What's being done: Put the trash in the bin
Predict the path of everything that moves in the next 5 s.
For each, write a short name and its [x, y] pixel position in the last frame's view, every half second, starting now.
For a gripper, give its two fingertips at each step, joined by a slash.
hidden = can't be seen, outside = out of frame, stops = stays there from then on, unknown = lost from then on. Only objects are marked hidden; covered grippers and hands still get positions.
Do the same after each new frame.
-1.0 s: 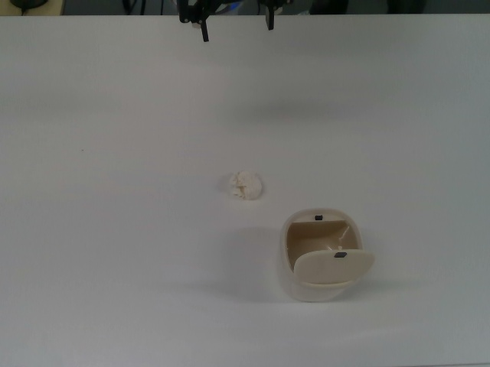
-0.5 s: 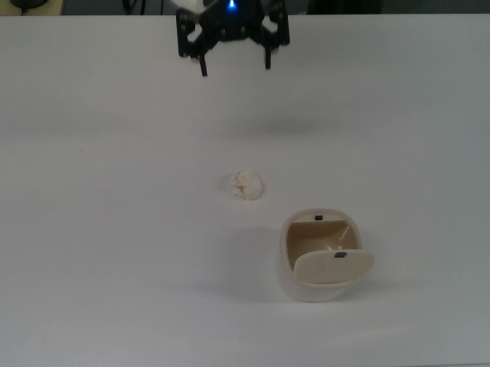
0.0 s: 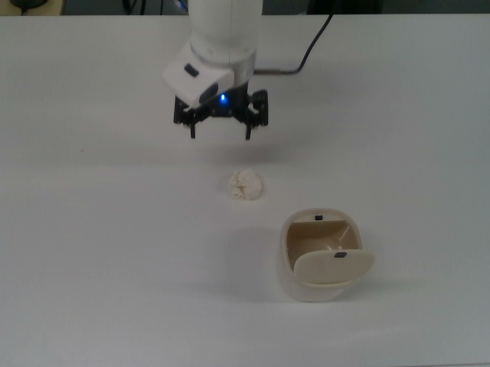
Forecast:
crumpled white paper ball: [246, 185] [250, 186] [259, 183] [260, 186] [273, 186] [296, 183] [305, 217] hidden hidden hidden hidden
gripper: [196, 134]/[246, 136] [213, 176]/[257, 182] [232, 179]/[272, 184] [245, 187]/[265, 190] [264, 188]/[278, 189] [284, 184]/[300, 186] [294, 221]/[320, 228] [286, 209]/[340, 223] [243, 119]/[299, 122] [178, 82]/[235, 81] [145, 68]/[203, 68]

